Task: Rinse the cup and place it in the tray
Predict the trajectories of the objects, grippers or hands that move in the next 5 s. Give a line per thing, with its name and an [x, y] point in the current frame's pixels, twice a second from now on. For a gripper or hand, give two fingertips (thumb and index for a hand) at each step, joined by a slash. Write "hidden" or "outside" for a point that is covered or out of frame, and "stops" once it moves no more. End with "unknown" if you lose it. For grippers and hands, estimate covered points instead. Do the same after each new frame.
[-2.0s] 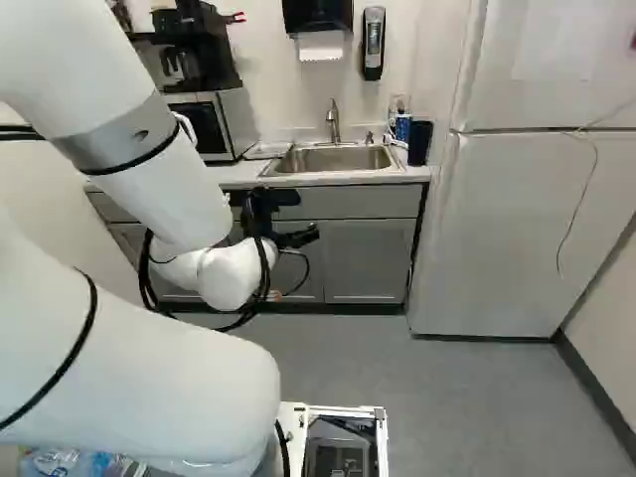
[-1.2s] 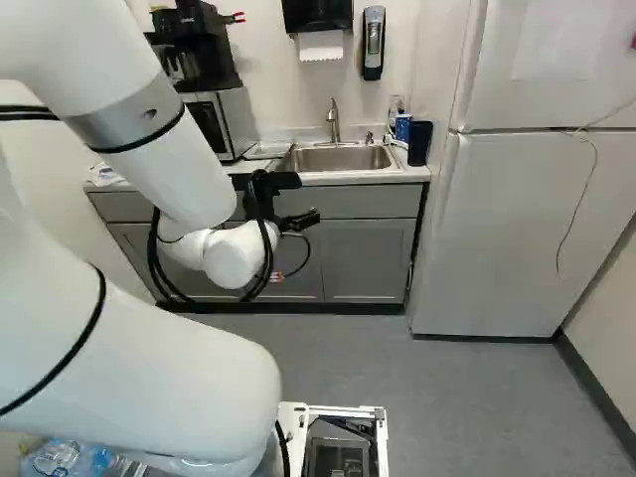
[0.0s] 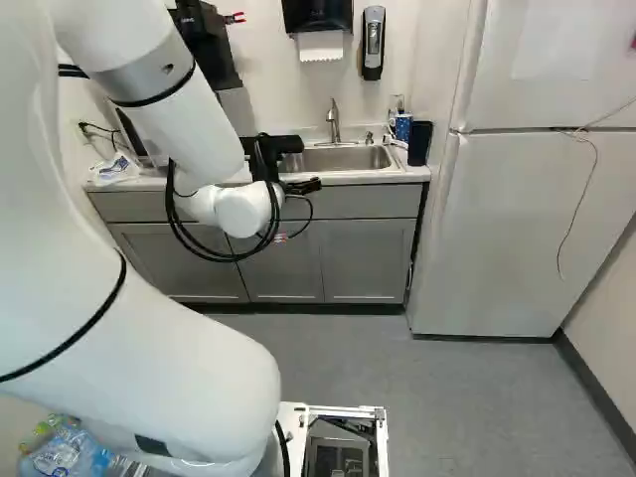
black robot gripper: [270, 187]/[320, 184] [270, 179]/[320, 177] [270, 171]/[319, 169] [270, 163]/[319, 161] [270, 155]/[319, 153] [269, 146]/[319, 145] [269, 135]/[319, 134] [269, 125]/[319, 125] [269, 115]/[318, 115] [268, 105]/[318, 105] [268, 101]/[317, 101]

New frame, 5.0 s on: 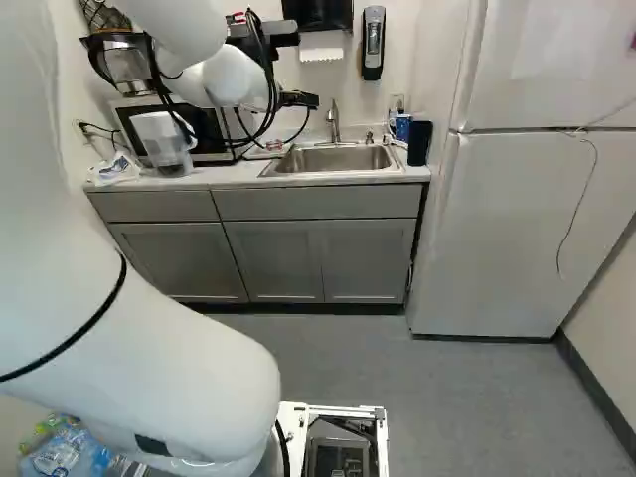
black cup: [419, 143] [420, 144] [423, 147] [418, 149] [405, 151] [394, 153] [397, 157] [401, 162] [404, 166] [406, 170] [407, 174]
metal faucet handle: [333, 105] [333, 105] [330, 106] [321, 107] [303, 108] [286, 111] [284, 113] [281, 114] [278, 115] [276, 118] [274, 119]

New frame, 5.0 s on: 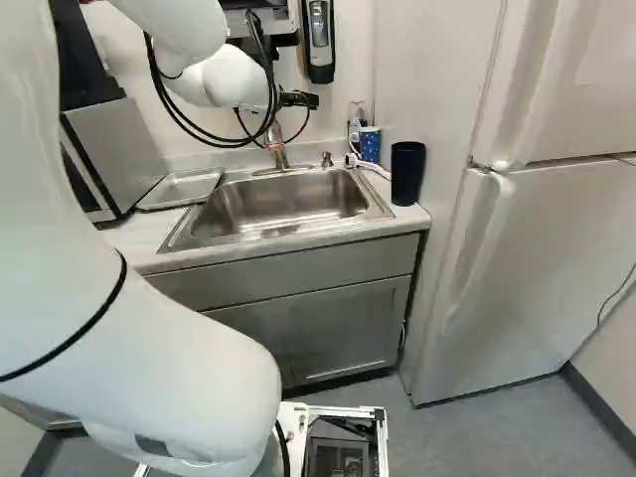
human hand on the left: outside outside [618, 411]/[633, 437] [618, 411]/[633, 437] [619, 413]/[633, 439] [622, 422]/[634, 445] [622, 426]/[634, 448] [623, 428]/[634, 450] [627, 431]/[634, 452] [631, 433]/[634, 453] [633, 433]/[634, 453]
human hand on the right: outside outside [629, 343]/[634, 362] [629, 343]/[634, 362] [629, 344]/[634, 363] [632, 351]/[634, 369] [631, 354]/[634, 371] stops

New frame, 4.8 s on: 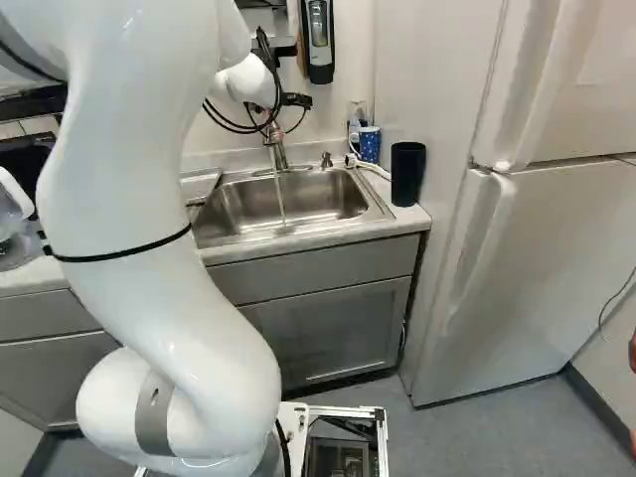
black robot gripper: [263, 101]/[310, 102] [257, 103]/[307, 105] [250, 113]/[304, 114] [242, 123]/[303, 123] [241, 132]/[305, 131] [243, 135]/[308, 135] [246, 137]/[312, 137] [259, 137]/[324, 137] [276, 136]/[340, 138] [291, 135]/[356, 138] [304, 135]/[367, 138]
human hand on the left: [633, 432]/[634, 452] [633, 434]/[634, 453] [630, 436]/[634, 456] [626, 434]/[634, 458] [621, 430]/[633, 456] [617, 425]/[630, 453] [613, 421]/[628, 451] [613, 420]/[627, 451] [616, 440]/[624, 466] [617, 456]/[623, 473] [617, 467]/[623, 475]

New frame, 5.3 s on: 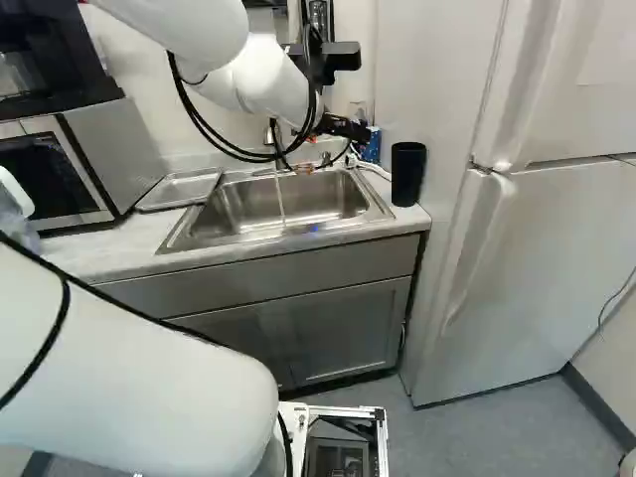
black robot gripper: [306, 133]/[369, 137] [309, 138]/[370, 145] [315, 142]/[372, 154] [322, 142]/[375, 160] [330, 140]/[379, 164] [343, 139]/[385, 170] [356, 137]/[392, 176] [370, 140]/[405, 179] [382, 143]/[417, 180] [380, 146]/[422, 174] [378, 150]/[426, 165]

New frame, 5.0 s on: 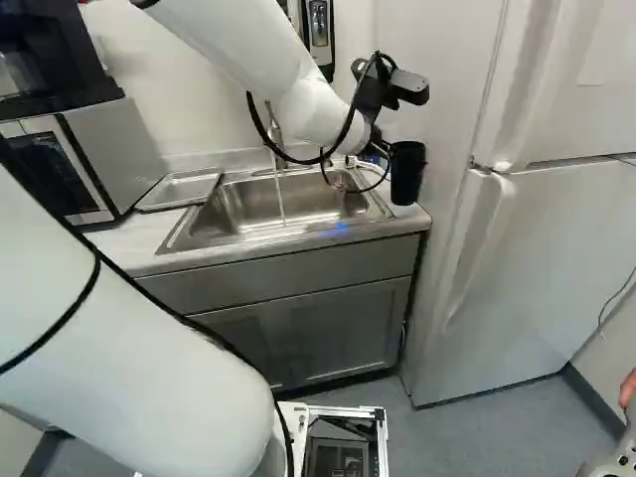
black robot gripper: [378, 150]/[426, 165] [375, 150]/[423, 166] [367, 152]/[411, 175] [371, 158]/[407, 192] [374, 158]/[409, 195] [376, 157]/[411, 194] [375, 158]/[413, 191] [373, 162]/[416, 186] [372, 167]/[419, 183] [374, 167]/[420, 182] [378, 167]/[420, 181]
human hand on the right: [629, 384]/[623, 404] [632, 392]/[627, 411] [634, 399]/[633, 413] [634, 399]/[634, 410] [634, 399]/[633, 411] [634, 402]/[633, 414] [634, 405]/[634, 416] [634, 405]/[634, 415] [634, 401]/[633, 414] stops

